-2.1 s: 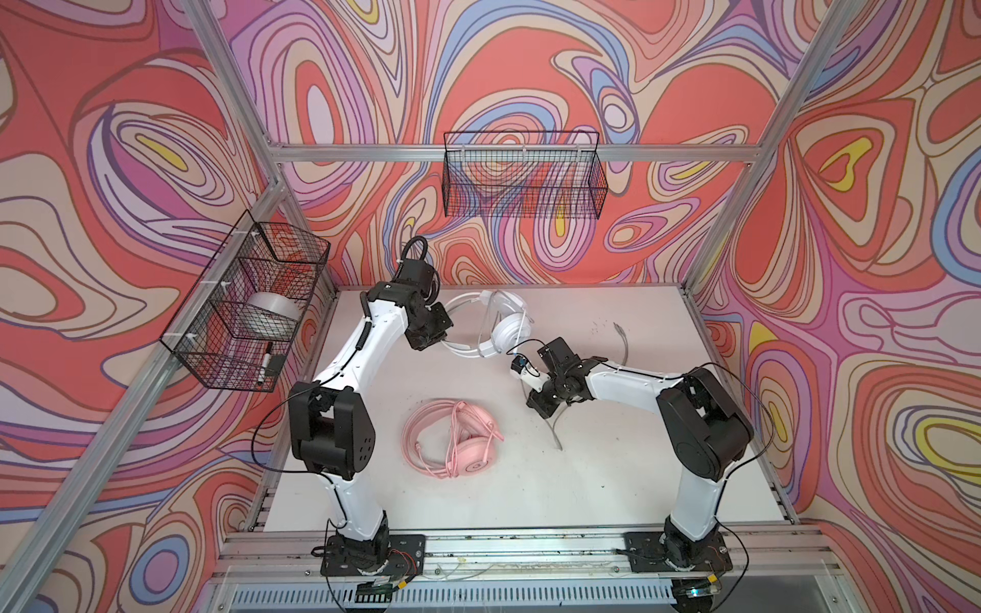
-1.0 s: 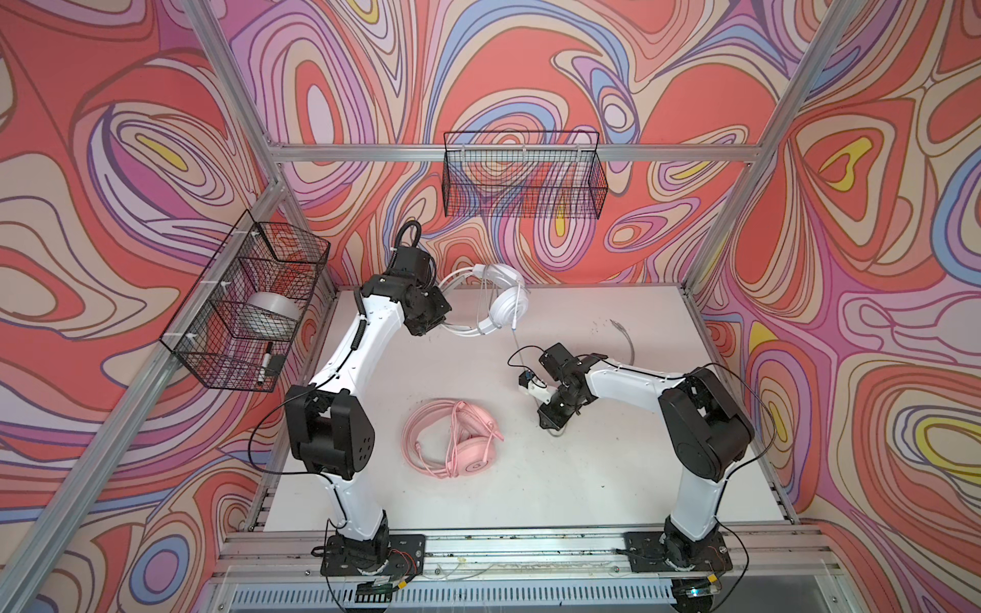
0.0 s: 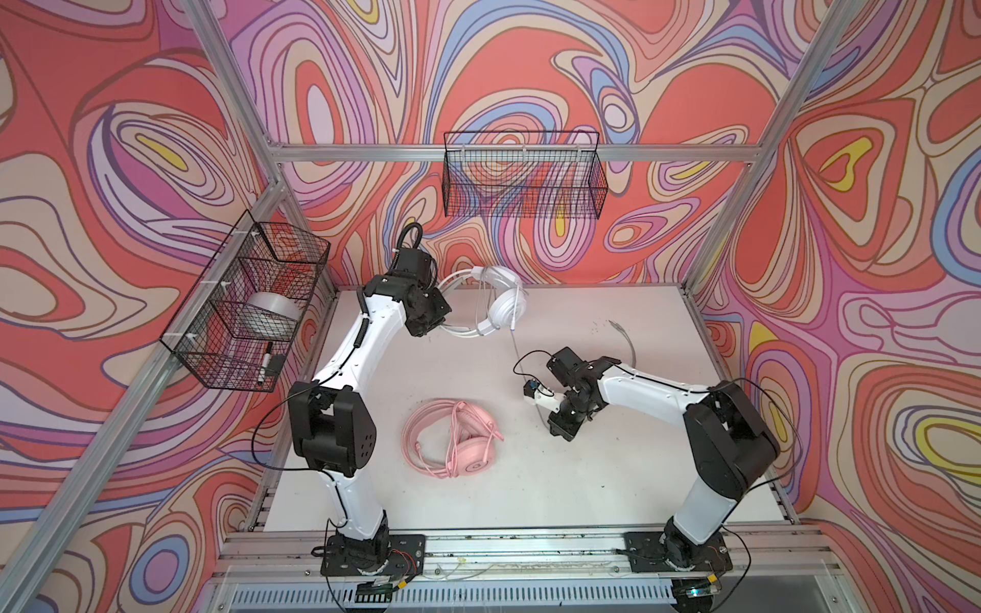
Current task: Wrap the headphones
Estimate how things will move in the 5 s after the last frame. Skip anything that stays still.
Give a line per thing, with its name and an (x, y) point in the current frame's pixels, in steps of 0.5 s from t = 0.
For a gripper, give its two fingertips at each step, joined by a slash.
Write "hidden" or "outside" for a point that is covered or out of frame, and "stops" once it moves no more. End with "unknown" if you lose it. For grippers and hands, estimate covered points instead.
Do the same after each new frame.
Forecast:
white headphones: (487, 302) (482, 311) (487, 325) (496, 334) (507, 343) (515, 350) (520, 354) (523, 359) (524, 363) stops
robot's left gripper: (439, 321)/(441, 319) (435, 327)/(437, 326) (442, 336)/(444, 335) (452, 337)/(454, 336) (458, 339)/(460, 339) (468, 343)/(470, 343) (474, 344)/(476, 344) (478, 349)/(480, 349) stops
robot's right gripper: (553, 433)/(554, 432) (540, 413)/(540, 412) (523, 384)/(523, 383) (513, 362)/(513, 361) (524, 328)/(524, 327) (534, 316)/(534, 316) (548, 310)/(548, 310) (549, 325)/(550, 325) (548, 332)/(553, 331) (555, 342)/(562, 341) (569, 375)/(579, 371)

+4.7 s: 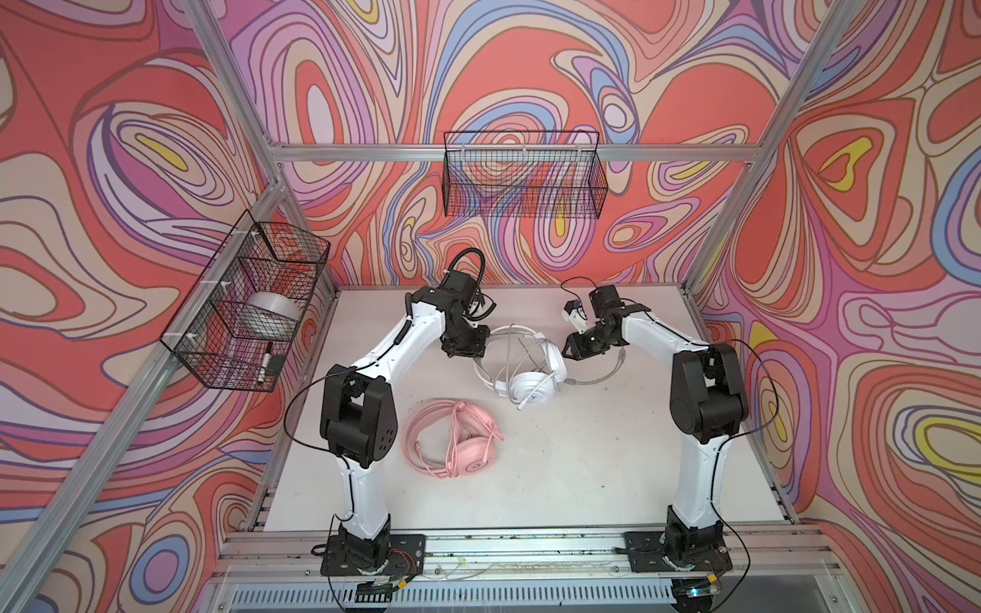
white headphones: (524, 366) (523, 368) (523, 366) (519, 359) (508, 345) (496, 329) (491, 329) (484, 326) stops
robot's left gripper: (481, 355)/(483, 355) (478, 356)/(480, 356) (478, 355)/(480, 355) (477, 352)/(480, 352) (455, 341)/(457, 341) (450, 340)/(451, 339) (446, 339)/(447, 337) (439, 344)/(441, 343) stops
robot's right gripper: (564, 355)/(573, 353) (573, 386)/(584, 379) (579, 390)/(586, 382) (586, 390)/(586, 389) (586, 399)/(586, 398) (584, 399)/(585, 398) (568, 407)/(569, 407) (569, 412)/(573, 409) (576, 416)/(581, 411) (591, 415)/(592, 413) (587, 414)/(587, 413)

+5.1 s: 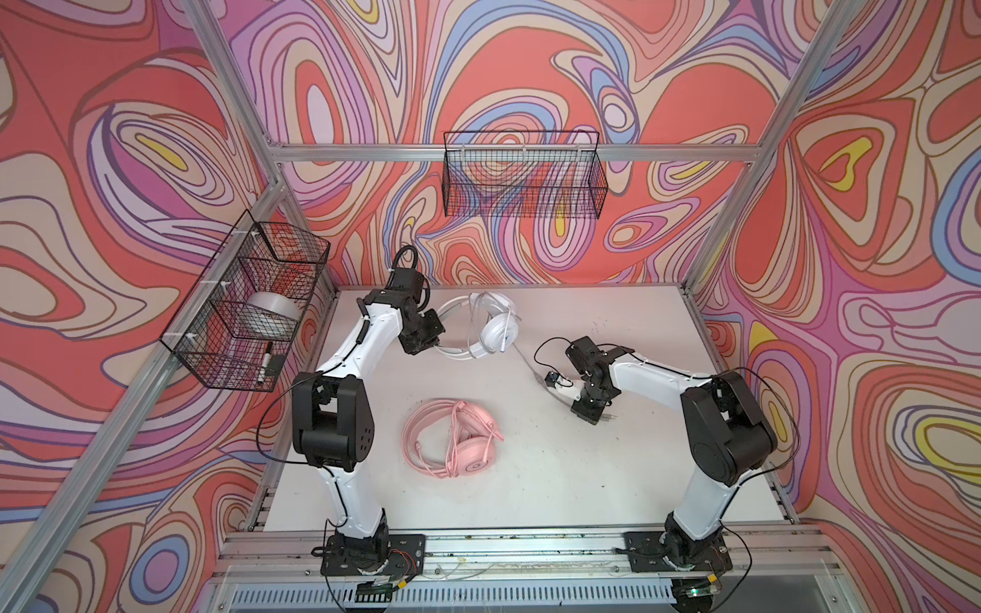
white headphones: (483, 326) (487, 322) (486, 323) (485, 326) (484, 326) (484, 326) (486, 326) (493, 324) (495, 334) (497, 343) (503, 347)
robot's left gripper: (436, 343)/(438, 342) (442, 337)/(444, 336) (441, 339)/(443, 338) (440, 341)/(442, 340) (440, 341)/(442, 340) (440, 341)/(442, 340) (440, 341)/(442, 340) (447, 335)/(449, 334) (448, 342)/(450, 341) (448, 346)/(450, 345) (457, 347)/(459, 347)
robot's right gripper: (583, 415)/(583, 414) (573, 419)/(573, 418) (588, 407)/(593, 392) (585, 401)/(589, 388) (592, 409)/(594, 398) (595, 405)/(596, 401) (592, 407)/(593, 403) (568, 405)/(568, 400) (556, 387)/(556, 381) (553, 351)/(554, 345) (552, 314)/(553, 313)

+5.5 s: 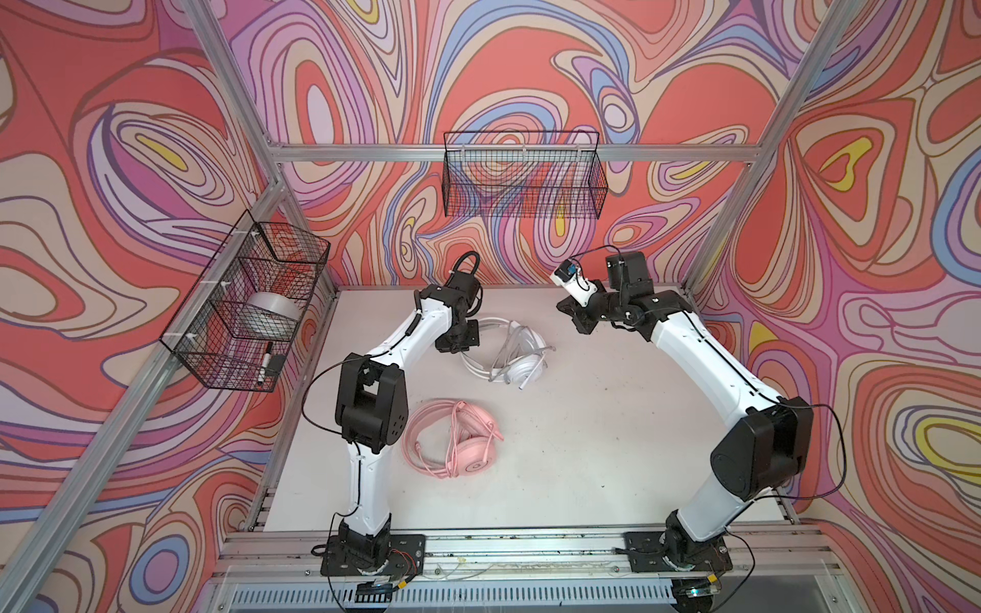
white headphones: (509, 352) (510, 351) (512, 352) (513, 353) (516, 356) (518, 357) (525, 357) stops
robot's left gripper: (462, 349)/(464, 349) (466, 347)/(468, 347) (467, 348)/(469, 348) (470, 347)/(472, 347) (471, 349)/(473, 349) (472, 350)/(474, 350) (479, 349)/(481, 349) stops
robot's right gripper: (559, 307)/(560, 306) (566, 361)/(575, 347) (560, 359)/(569, 341) (555, 362)/(561, 343) (557, 350)/(557, 349) (563, 326)/(564, 325) (558, 306)/(558, 305) (552, 313)/(553, 312) (552, 320)/(553, 319) (550, 327)/(551, 326) (552, 334)/(561, 328)

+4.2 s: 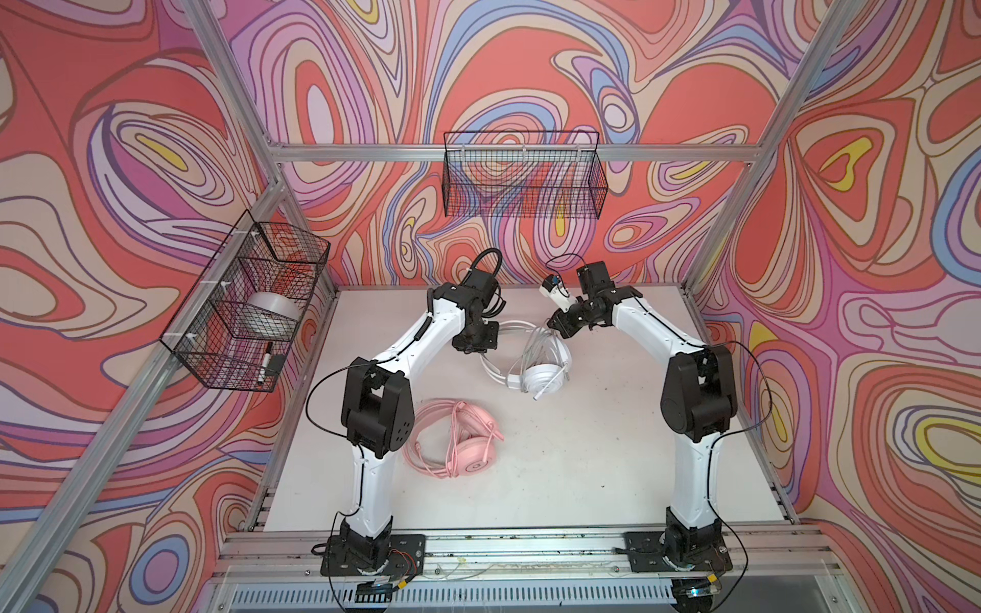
robot's left gripper: (484, 350)/(486, 350) (484, 351)/(486, 351) (483, 352)/(485, 353) (483, 352)/(485, 352) (480, 351)/(482, 350) (478, 343)/(480, 342) (481, 348)/(483, 348) (480, 352)/(486, 350) (476, 358)/(490, 355) (469, 363)/(496, 356) (455, 332)/(488, 326)
robot's right gripper: (550, 324)/(551, 324) (550, 329)/(554, 326) (554, 335)/(567, 326) (561, 338)/(586, 322) (580, 327)/(611, 311) (598, 316)/(636, 310) (591, 329)/(625, 331) (586, 340)/(619, 342) (584, 342)/(616, 344) (582, 342)/(614, 343) (590, 319)/(627, 316)

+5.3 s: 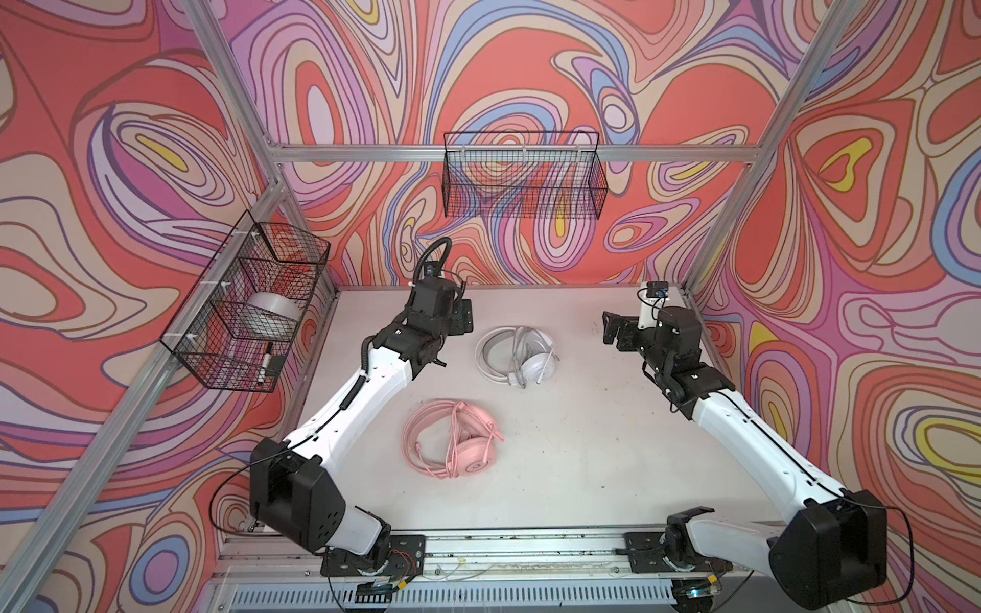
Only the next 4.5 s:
robot's left gripper: (425, 308)/(463, 306) (346, 356)/(387, 346) (337, 379)/(375, 367) (343, 384)/(379, 372) (357, 381)/(392, 372) (368, 373)/(405, 368) (368, 373)/(406, 368) stops
robot's right gripper: (605, 313)/(644, 314) (618, 332)/(659, 338) (634, 355)/(675, 365) (641, 365)/(682, 376) (640, 358)/(680, 369) (629, 359)/(669, 367) (609, 355)/(647, 354) (612, 357)/(647, 356) (627, 352)/(664, 358) (630, 351)/(666, 358)

